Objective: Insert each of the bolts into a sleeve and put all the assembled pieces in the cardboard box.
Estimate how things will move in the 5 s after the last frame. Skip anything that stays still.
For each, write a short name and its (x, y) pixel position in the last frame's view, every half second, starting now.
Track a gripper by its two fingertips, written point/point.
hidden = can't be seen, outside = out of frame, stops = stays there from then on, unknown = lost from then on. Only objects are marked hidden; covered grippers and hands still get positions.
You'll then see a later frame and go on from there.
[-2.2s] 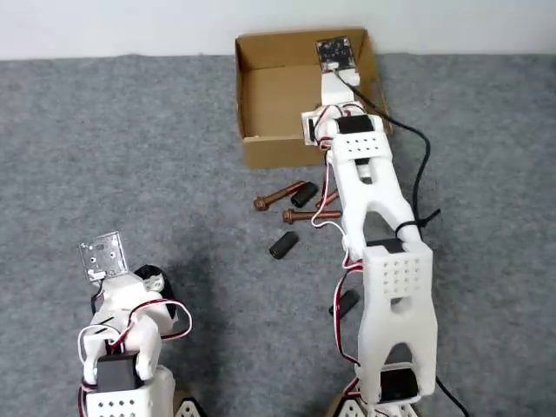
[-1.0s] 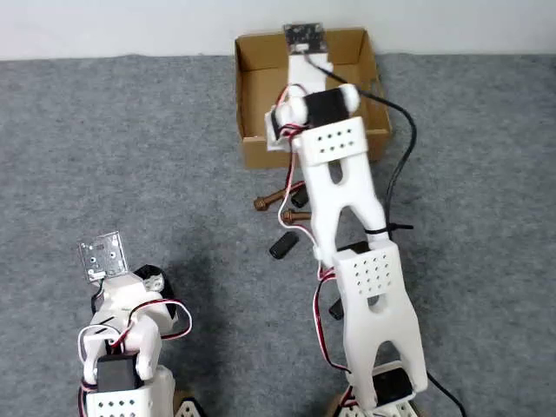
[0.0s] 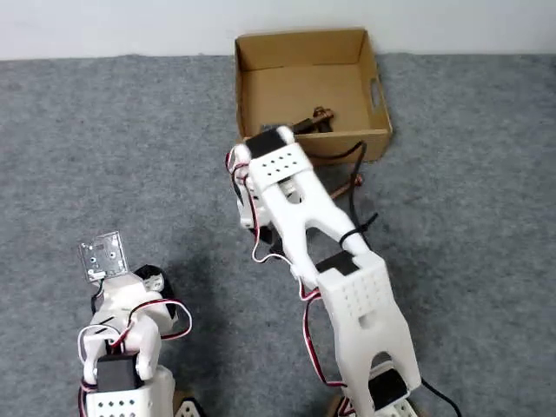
black sleeve: (283, 245) (283, 245) (283, 245) hidden hidden hidden (427, 280) (425, 279) stops
left gripper: (146, 268)/(153, 268) (146, 268)/(153, 268) (146, 268)/(153, 268) (149, 267)/(156, 268) (155, 255)/(162, 257) (177, 234)/(183, 237) (233, 198)/(243, 202) (269, 191)/(283, 195) (298, 191)/(317, 198) (308, 191)/(325, 201) (312, 191)/(328, 204)
right gripper: (268, 241)/(294, 235) (272, 246)/(292, 236) (285, 240)/(301, 231) (338, 240)/(354, 232) (414, 266)/(430, 264) (416, 279)/(433, 285) (411, 277)/(432, 288) (408, 275)/(431, 288) stops

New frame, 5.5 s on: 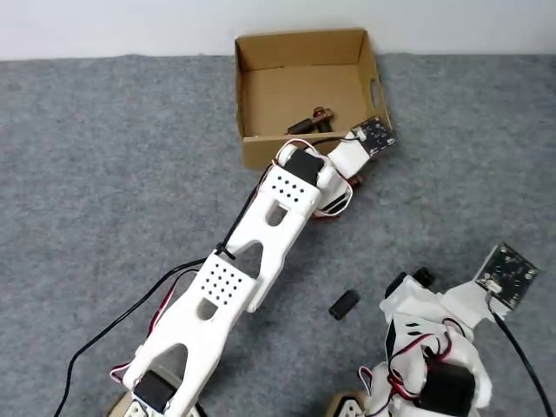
black sleeve: (422, 278) (422, 278) (422, 278) (422, 278) (422, 278) (422, 278) (422, 278) (422, 278) (421, 278) (415, 277) (408, 276)
left gripper: (316, 190)/(330, 207) (315, 192)/(326, 210) (318, 193)/(328, 211) (320, 194)/(329, 212) (318, 197)/(327, 216) (316, 201)/(324, 219) (320, 201)/(328, 218) (324, 202)/(332, 219) (319, 213)/(322, 232) (305, 236)/(308, 252) (290, 259)/(294, 272)
right gripper: (405, 275)/(428, 288) (405, 275)/(428, 288) (405, 275)/(428, 288) (405, 275)/(428, 288) (405, 275)/(428, 288) (405, 275)/(428, 288) (405, 275)/(428, 288) (405, 275)/(428, 288) (404, 274)/(427, 287) (398, 274)/(421, 286) (392, 274)/(414, 285)

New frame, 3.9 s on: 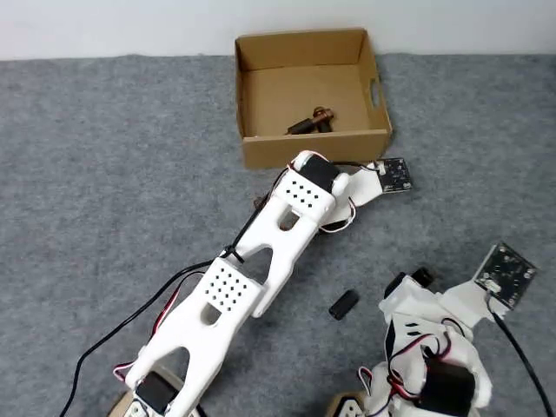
black sleeve: (422, 278) (416, 277) (410, 276) (408, 276) (408, 276) (408, 276) (375, 274) (332, 277) (285, 281) (282, 278) (280, 275)
copper bolt: hidden hidden hidden hidden hidden (298, 238) (263, 233) (225, 193) (229, 217) (239, 229) (250, 241)
left gripper: (322, 208)/(325, 228) (308, 231)/(311, 248) (293, 254)/(296, 268) (295, 250)/(299, 262) (302, 238)/(307, 250) (308, 226)/(314, 237) (275, 215)/(285, 225) (214, 188)/(236, 190) (208, 211)/(235, 209) (220, 223)/(246, 222) (231, 235)/(256, 235)
right gripper: (405, 275)/(428, 288) (399, 274)/(422, 286) (393, 274)/(416, 285) (392, 274)/(414, 285) (392, 274)/(414, 285) (392, 274)/(414, 285) (360, 275)/(383, 283) (319, 282)/(341, 282) (274, 288)/(295, 274) (272, 286)/(291, 270) (269, 284)/(288, 265)

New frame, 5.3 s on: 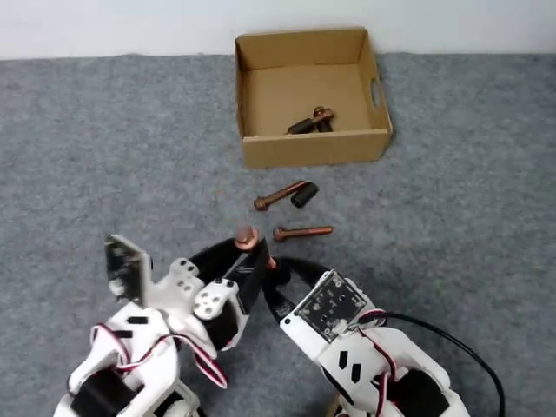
black sleeve: (279, 274) (276, 278) (275, 281) (326, 251) (353, 215) (361, 132) (360, 63) (346, 83) hidden hidden hidden
copper bolt: (256, 248) (273, 273) (274, 274) (327, 244) (353, 208) (362, 126) (361, 58) (343, 94) (339, 117) hidden (358, 123)
left gripper: (238, 242)/(262, 242) (261, 260)/(285, 276) (248, 259)/(268, 294) (183, 236)/(190, 240) (192, 255)/(199, 257) (174, 253)/(181, 256) (163, 253)/(170, 255) (161, 253)/(168, 255) (156, 253)/(163, 255) (152, 253)/(159, 255) (145, 252)/(152, 255)
right gripper: (268, 283)/(286, 262) (268, 287)/(286, 262) (269, 288)/(286, 262) (314, 249)/(340, 246) (339, 215)/(365, 215) (347, 133)/(372, 133) (345, 67)/(369, 67) (333, 101)/(354, 98) (332, 123)/(356, 119) (328, 139)/(356, 134) (312, 172)/(338, 166)

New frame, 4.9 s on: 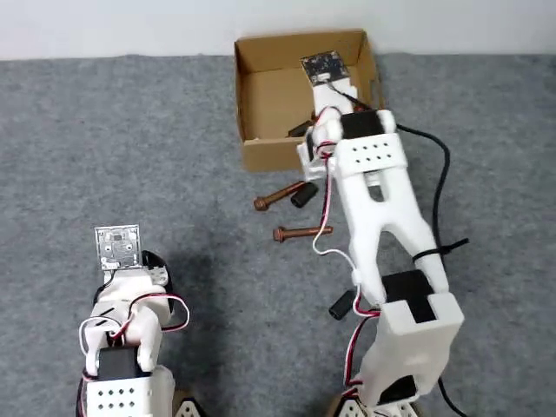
black sleeve: (304, 195) (304, 195) (304, 195) hidden hidden hidden hidden (411, 267) stops
left gripper: (145, 252)/(152, 255) (145, 252)/(152, 255) (145, 252)/(152, 255) (145, 252)/(152, 255) (145, 252)/(152, 255) (166, 249)/(173, 252) (187, 247)/(194, 249) (205, 239)/(212, 242) (227, 219)/(236, 221) (257, 212)/(274, 217) (270, 229)/(294, 236)
right gripper: (316, 165)/(342, 159) (296, 201)/(321, 195) (296, 201)/(315, 190) (313, 209)/(331, 201) (330, 218)/(347, 211) (355, 236)/(374, 236) (380, 255)/(401, 261) (394, 266)/(418, 276) stops

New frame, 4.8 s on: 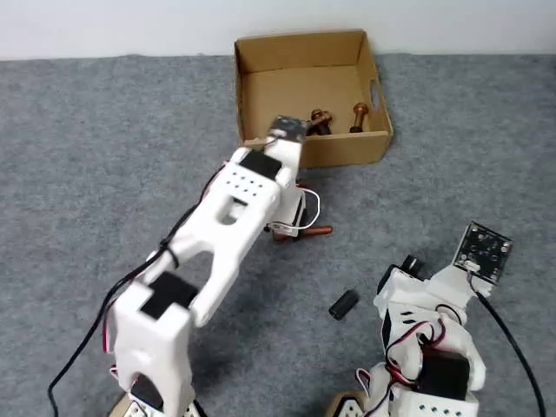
copper bolt: (302, 232) (299, 227) (295, 223) (270, 226) (230, 235) (201, 250) (179, 271) (179, 271) (178, 272) (177, 273) (172, 266)
left gripper: (269, 228)/(295, 237) (272, 229)/(293, 235) (275, 229)/(291, 234) (259, 234)/(273, 234) (230, 243)/(244, 235) (202, 252)/(219, 238) (176, 262)/(196, 243) (173, 251)/(186, 260) (176, 258)/(183, 270) (179, 265)/(180, 279) (179, 261)/(177, 278)

